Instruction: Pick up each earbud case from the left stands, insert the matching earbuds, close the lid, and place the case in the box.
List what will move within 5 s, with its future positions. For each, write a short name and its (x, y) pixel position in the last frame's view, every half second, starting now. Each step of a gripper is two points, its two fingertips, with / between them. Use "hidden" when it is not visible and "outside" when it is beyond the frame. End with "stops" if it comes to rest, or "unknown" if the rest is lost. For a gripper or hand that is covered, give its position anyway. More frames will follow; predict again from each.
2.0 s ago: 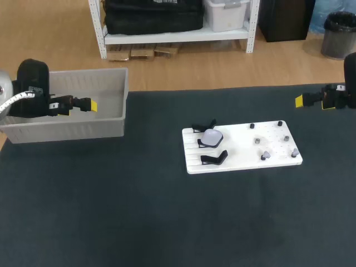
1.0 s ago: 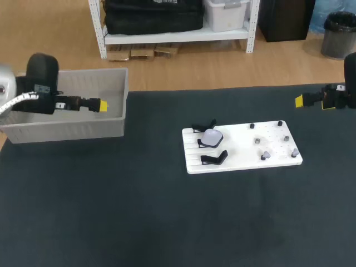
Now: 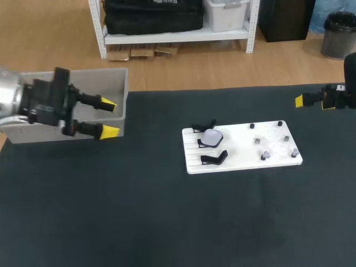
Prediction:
lavender earbud case: (212, 137) (212, 137) (212, 137) (212, 137) (212, 137) (212, 137) (212, 137) (211, 136) (210, 131) (214, 121) (229, 110)
robot's left gripper: (115, 108)/(117, 130) (167, 119)/(173, 140) (182, 119)/(188, 140) (192, 125)/(198, 148) (202, 129)/(209, 151) (207, 129)/(214, 150) (208, 132)/(213, 146) (210, 137)/(212, 144) (209, 134)/(210, 140) (211, 121)/(212, 127) (227, 108)/(229, 114)
robot's right gripper: (298, 105)/(323, 107) (298, 105)/(323, 107) (298, 105)/(323, 107) (298, 105)/(323, 107) (298, 105)/(323, 107) (298, 105)/(323, 107) (298, 105)/(323, 107) (298, 105)/(323, 107) (298, 105)/(323, 107) (291, 111)/(315, 112) (254, 129)/(278, 127)

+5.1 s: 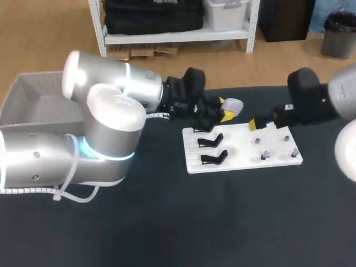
lavender earbud case: (232, 107) (236, 113) (238, 113) (235, 108) (230, 108) (225, 107) stops
robot's left gripper: (230, 108)/(232, 115) (234, 114)/(236, 121) (238, 116)/(239, 123) (234, 111)/(236, 118) (227, 110)/(229, 116) stops
robot's right gripper: (252, 129)/(276, 127) (247, 123)/(271, 121) (248, 118)/(272, 117) (258, 117)/(282, 112) (282, 131)/(309, 123) (286, 140)/(316, 130) (287, 153)/(318, 140) (285, 161)/(313, 147) (291, 158)/(305, 152) (293, 159)/(305, 154) (293, 157)/(302, 153)

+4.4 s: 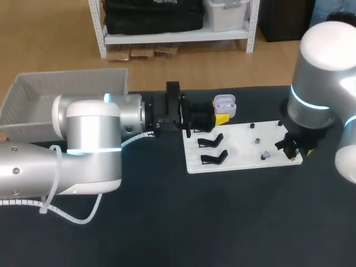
lavender earbud: (295, 152) (296, 150) (298, 148) (299, 146) (291, 135) (277, 126) (263, 117) (250, 109) (238, 103) (229, 100) (229, 101)
robot's right gripper: (293, 159)/(305, 154) (293, 157)/(302, 153) (294, 157)/(299, 155) (296, 150)/(302, 148) (287, 139)/(293, 137) (286, 133)/(292, 131) (257, 118)/(264, 119) (250, 114)/(257, 115) (237, 101)/(243, 103) (229, 102)/(235, 104) (228, 103)/(235, 105)

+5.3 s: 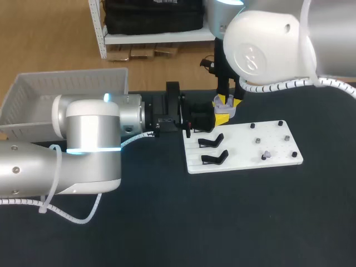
robot's right gripper: (229, 104)/(235, 106) (228, 107)/(235, 109) (218, 101)/(253, 107) (250, 130)/(289, 139) (254, 147)/(289, 156) (247, 154)/(280, 162) (255, 151)/(277, 158) (260, 156)/(274, 161) (263, 158)/(274, 162) (265, 160)/(270, 162) (264, 158)/(270, 160)

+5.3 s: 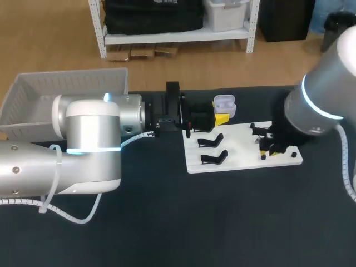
lavender earbud: (266, 151) (258, 123) (236, 101) (229, 100) (223, 101) (224, 104) (224, 104) hidden hidden hidden (221, 105)
robot's right gripper: (264, 153)/(270, 154) (254, 126)/(260, 124) (232, 104)/(238, 102) (219, 101)/(224, 99) (220, 102)/(226, 101) (222, 106)/(227, 104) (222, 106)/(227, 105) (221, 108)/(227, 107) (220, 110)/(227, 108) (218, 107)/(229, 104) (220, 86)/(233, 85)

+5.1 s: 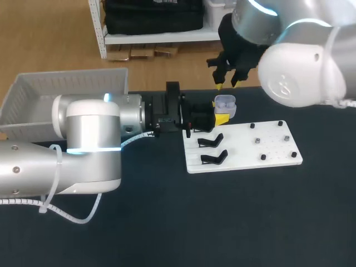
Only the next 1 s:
robot's right gripper: (220, 88)/(233, 86) (222, 97)/(235, 96) (223, 98)/(236, 97)

